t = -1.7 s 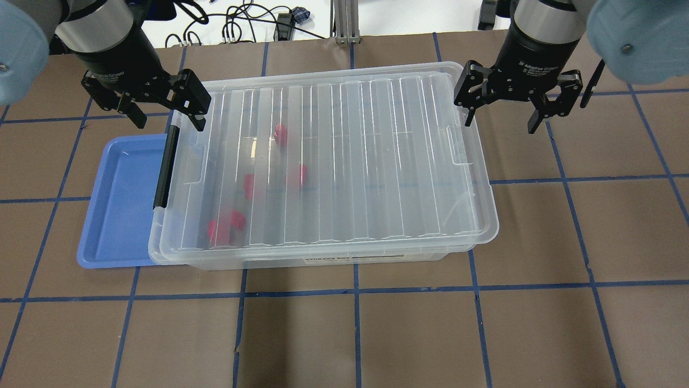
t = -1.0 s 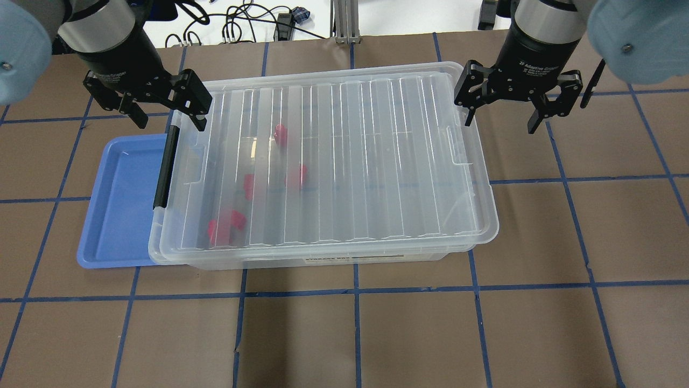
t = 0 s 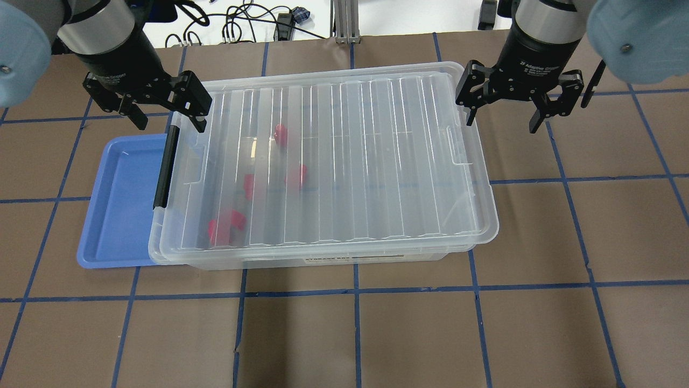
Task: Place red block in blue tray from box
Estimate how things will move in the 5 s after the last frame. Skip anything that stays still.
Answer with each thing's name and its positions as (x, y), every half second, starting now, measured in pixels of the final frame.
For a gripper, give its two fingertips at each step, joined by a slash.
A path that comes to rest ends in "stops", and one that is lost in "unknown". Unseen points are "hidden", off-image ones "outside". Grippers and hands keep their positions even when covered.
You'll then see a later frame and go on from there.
robot's right gripper: (472, 120)/(528, 127) (472, 119)/(529, 127) (472, 120)/(528, 127) (472, 120)/(528, 128) (472, 120)/(529, 128) (475, 120)/(531, 127) (508, 115)/(567, 118) (518, 111)/(579, 112) (497, 110)/(555, 116) stops

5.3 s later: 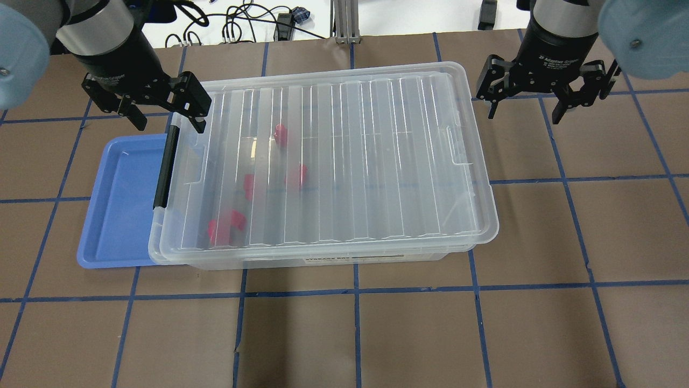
robot's left gripper: (147, 126)/(201, 128) (147, 126)/(201, 128) (147, 126)/(201, 128) (147, 126)/(201, 128) (147, 126)/(201, 128) (146, 122)/(200, 125) (137, 108)/(191, 110) (130, 109)/(184, 110) (134, 114)/(188, 115) stops
robot's right gripper: (493, 113)/(551, 118) (492, 114)/(549, 120) (486, 112)/(541, 118) (487, 114)/(542, 119) (488, 114)/(543, 119) (489, 114)/(544, 120) (483, 120)/(535, 125) (480, 116)/(531, 122) (478, 118)/(528, 123) stops

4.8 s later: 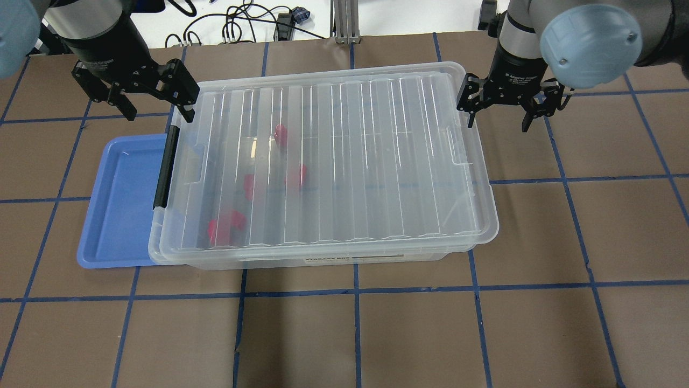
clear plastic box lid: (327, 161) (327, 161) (327, 161) (327, 161) (327, 161) (327, 161) (340, 160) (370, 159) (399, 158) (423, 157) (440, 158)
robot's left gripper: (136, 117)/(190, 118) (138, 117)/(191, 118) (138, 119)/(191, 120) (140, 120)/(192, 121) (140, 120)/(193, 120) (141, 120)/(193, 121) (141, 121)/(193, 122) (148, 120)/(199, 121) (173, 131)/(220, 132) (191, 141)/(235, 143) (204, 159)/(246, 160)
robot's right gripper: (474, 121)/(523, 126) (475, 120)/(524, 125) (474, 124)/(522, 129) (472, 131)/(519, 136) (470, 140)/(517, 144) (472, 140)/(519, 144) (483, 140)/(531, 141) (514, 138)/(561, 139) (547, 139)/(595, 138) (573, 140)/(620, 136) (591, 143)/(637, 138)

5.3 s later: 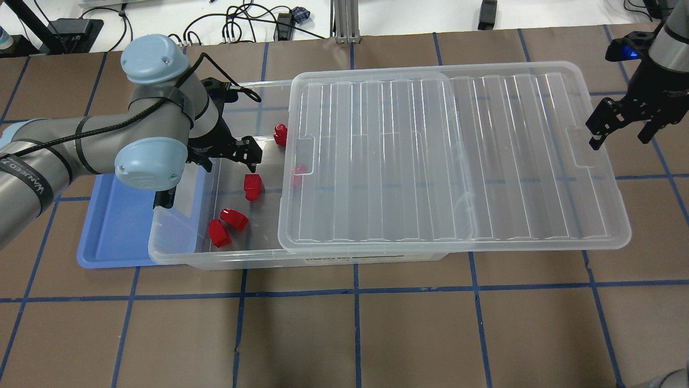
red block: (252, 186) (252, 186) (252, 186) (252, 186) (248, 183) (236, 168) (205, 147) (182, 154) (162, 171) (143, 189) (136, 195)
robot's left gripper: (213, 168)/(253, 168) (226, 177)/(264, 176) (236, 184)/(272, 183) (241, 183)/(268, 182) (245, 180)/(258, 179) (233, 166)/(247, 165) (205, 144)/(222, 143) (139, 141)/(156, 140) (113, 168)/(127, 168) (121, 188)/(134, 188) (105, 175)/(132, 176)
robot's right gripper: (596, 145)/(642, 140) (598, 139)/(645, 134) (604, 128)/(654, 124) (614, 123)/(668, 119) (614, 125)/(669, 121) (616, 124)/(672, 120) (619, 125)/(675, 121) (618, 126)/(674, 122) (617, 128)/(672, 124) (630, 130)/(684, 127) (632, 133)/(685, 132)

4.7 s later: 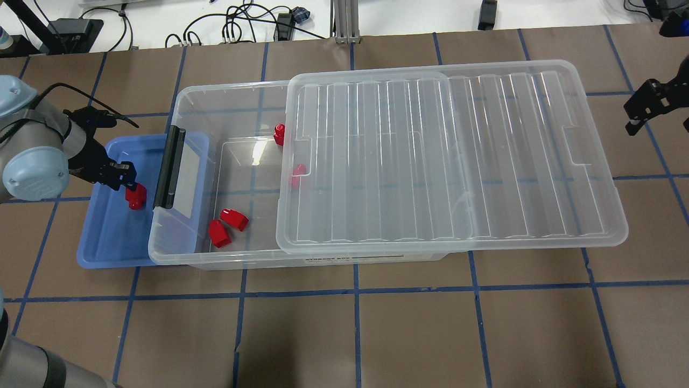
clear plastic box lid: (442, 157) (442, 157) (442, 157) (442, 157) (442, 157) (432, 157) (404, 158) (377, 158) (362, 159) (349, 160) (337, 161)
robot's left gripper: (120, 187)/(135, 187) (91, 164)/(129, 166) (111, 128)/(155, 134) (152, 113)/(204, 124) (133, 129)/(188, 139) (126, 128)/(182, 137) (129, 118)/(186, 123) stops
robot's right gripper: (632, 130)/(686, 128) (636, 136)/(688, 136) (630, 146)/(681, 147) (621, 155)/(671, 155) (608, 159)/(657, 158) (594, 157)/(641, 156) (565, 155)/(612, 152) (537, 154)/(584, 152) (507, 154)/(554, 154) (496, 155)/(544, 155) (495, 154)/(542, 154)

